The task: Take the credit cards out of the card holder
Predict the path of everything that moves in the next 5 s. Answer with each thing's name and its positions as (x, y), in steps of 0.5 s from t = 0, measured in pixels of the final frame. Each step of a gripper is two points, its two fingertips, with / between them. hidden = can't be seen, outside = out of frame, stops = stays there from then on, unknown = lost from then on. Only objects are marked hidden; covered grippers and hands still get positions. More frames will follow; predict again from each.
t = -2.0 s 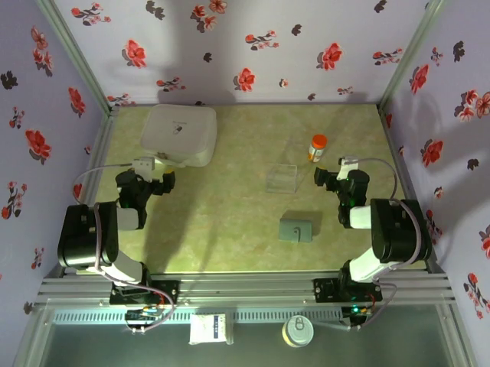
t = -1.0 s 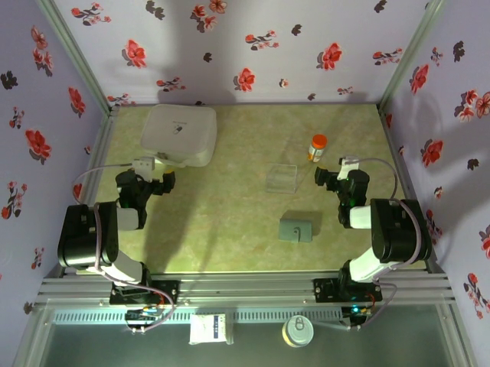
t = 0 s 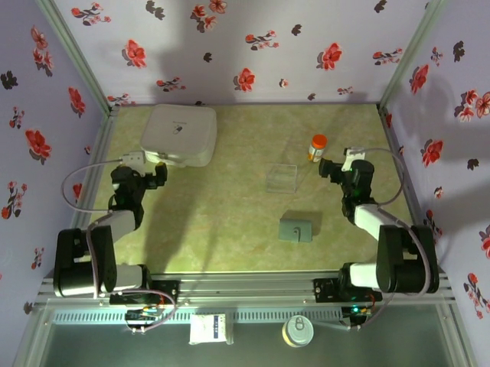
clear plastic box: (282, 178) (282, 178) (282, 178) (282, 178) (281, 178) (271, 173) (263, 164) stops
robot's left gripper: (132, 163)/(159, 161) (127, 162)/(152, 152) (130, 178)/(157, 168) (131, 182)/(158, 173) (131, 182)/(158, 174) (132, 183)/(159, 174) stops
robot's right gripper: (326, 159)/(353, 161) (311, 163)/(329, 165) (302, 175)/(312, 177) (295, 177)/(300, 178) (293, 178)/(295, 178) (282, 172)/(283, 172) (275, 162)/(276, 162) (272, 161)/(273, 161) (270, 161)/(274, 162) (273, 164)/(280, 165) (278, 208)/(290, 208)

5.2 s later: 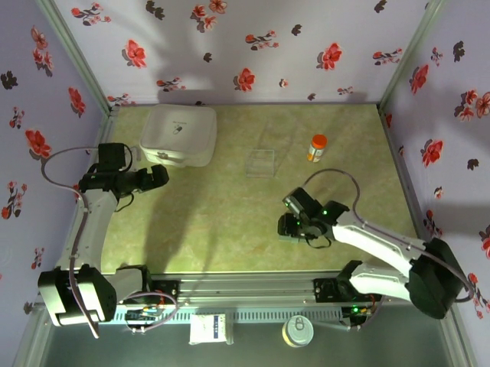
green card holder: (296, 231) (296, 231) (294, 228) (292, 228) (288, 226) (282, 223) (275, 219) (272, 217) (270, 216) (262, 213) (244, 208)
robot's right gripper: (281, 227)/(295, 229) (279, 240)/(299, 245) (276, 226)/(300, 233) (275, 219)/(301, 226) (278, 224)/(303, 233) (267, 215)/(293, 222) (255, 207)/(280, 211) (257, 214)/(283, 217) (259, 216)/(281, 219) (249, 209)/(268, 211) (232, 207)/(251, 207)

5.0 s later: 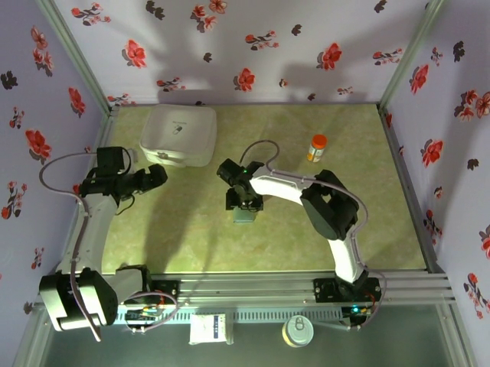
robot's left gripper: (136, 186)/(160, 174) (160, 191)/(178, 178) (197, 191)/(209, 184) (217, 196)/(224, 191) (225, 199)/(229, 195) (228, 200)/(229, 200) (234, 206)/(235, 205) stops
robot's right gripper: (232, 207)/(251, 207) (227, 210)/(250, 209) (233, 203)/(251, 203) (239, 205)/(248, 205) (237, 205)/(247, 206) (240, 207)/(245, 207) (242, 206)/(242, 206) (243, 205)/(243, 205) (249, 205)/(250, 205) (255, 204)/(256, 204) (257, 206)/(261, 206)

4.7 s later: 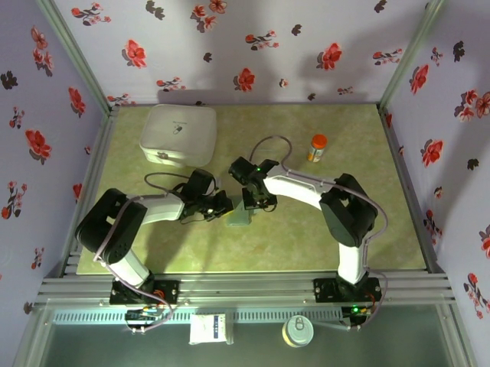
robot's left gripper: (233, 207)/(233, 207) (234, 207)/(234, 206) (235, 205)/(235, 204) (234, 204)/(235, 203) (232, 202)/(233, 201) (230, 199)/(232, 198) (232, 201)/(233, 200) (237, 204)/(238, 203) (228, 209)/(229, 208) (219, 208)/(219, 208) (218, 205)/(218, 205)
robot's right gripper: (257, 204)/(258, 204) (254, 208)/(260, 208) (248, 206)/(252, 206) (247, 207)/(250, 208) (249, 207)/(250, 208) (255, 205)/(257, 205) (255, 201)/(256, 201) (249, 198)/(250, 199) (239, 199)/(241, 199) (238, 197)/(239, 197) (262, 201)/(264, 201)

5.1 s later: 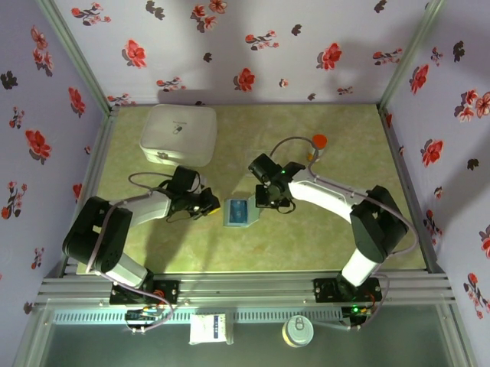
robot's right gripper: (264, 203)/(265, 203) (268, 211)/(269, 211) (266, 211)/(267, 211) (268, 209)/(269, 209) (270, 208)/(274, 208) (276, 211)/(285, 209) (278, 213)/(285, 212) (278, 213)/(284, 212) (278, 213)/(284, 213) (275, 208)/(282, 208) (252, 200)/(259, 200)

